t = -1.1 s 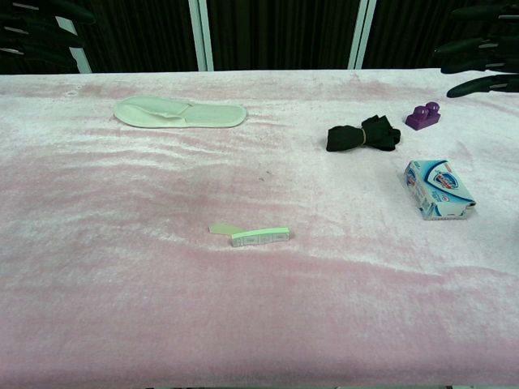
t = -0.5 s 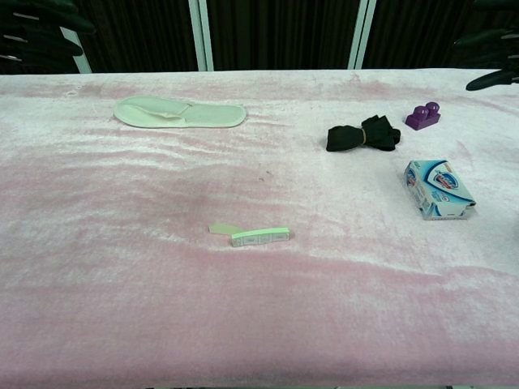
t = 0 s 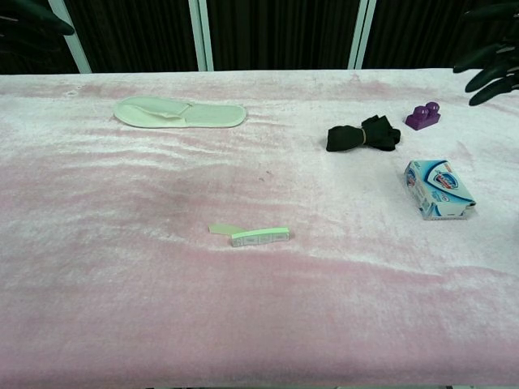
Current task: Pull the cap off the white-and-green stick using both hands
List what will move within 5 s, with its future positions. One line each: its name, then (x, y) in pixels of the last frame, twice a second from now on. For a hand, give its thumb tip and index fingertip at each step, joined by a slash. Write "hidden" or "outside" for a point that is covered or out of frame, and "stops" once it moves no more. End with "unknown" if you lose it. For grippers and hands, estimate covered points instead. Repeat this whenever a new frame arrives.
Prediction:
white-and-green stick: (260, 237) (260, 237) (260, 237) (260, 237) (260, 237) (260, 237) (260, 237) (262, 227) (284, 179) (276, 146) (266, 138)
pale green strip cap: (228, 230) (228, 230) (228, 230) (228, 230) (228, 230) (228, 230) (233, 227) (239, 220) (249, 173) (236, 142) (226, 134)
left robot hand: (74, 32)/(61, 49) outside outside outside outside outside outside outside outside (101, 124)/(151, 64) (159, 129)/(195, 93)
right robot hand: (465, 15)/(453, 70) (424, 139)/(421, 147) (362, 230)/(334, 194) (298, 241)/(279, 210) (276, 238)/(265, 215) (272, 241)/(266, 225) (267, 237)/(267, 230) (269, 225)/(269, 219) (291, 176)/(290, 170) (284, 143)/(282, 137) (275, 134)/(272, 129)

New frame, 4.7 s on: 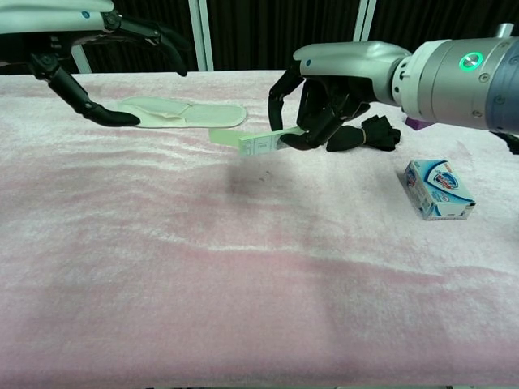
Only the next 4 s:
white-and-green stick: (272, 142) (262, 135) (259, 132) (263, 132) (288, 134) (298, 164) (289, 212) (293, 225) (293, 225)
pale green strip cap: (231, 138) (222, 131) (218, 130) (217, 128) (182, 138) (122, 158) (125, 192) (129, 215) (129, 215)
left robot hand: (139, 122)/(183, 75) (172, 133)/(203, 106) (193, 136)/(209, 122) (200, 130)/(204, 122) (170, 130)/(170, 126) (109, 152)/(109, 148) (112, 189)/(112, 185) (108, 214)/(138, 178) (88, 184)/(128, 126)
right robot hand: (280, 138)/(277, 133) (271, 131)/(269, 126) (268, 128)/(266, 123) (273, 129)/(271, 124) (296, 129)/(294, 125) (307, 160)/(306, 156) (294, 209)/(293, 204) (298, 229)/(294, 219) (324, 210)/(298, 148)

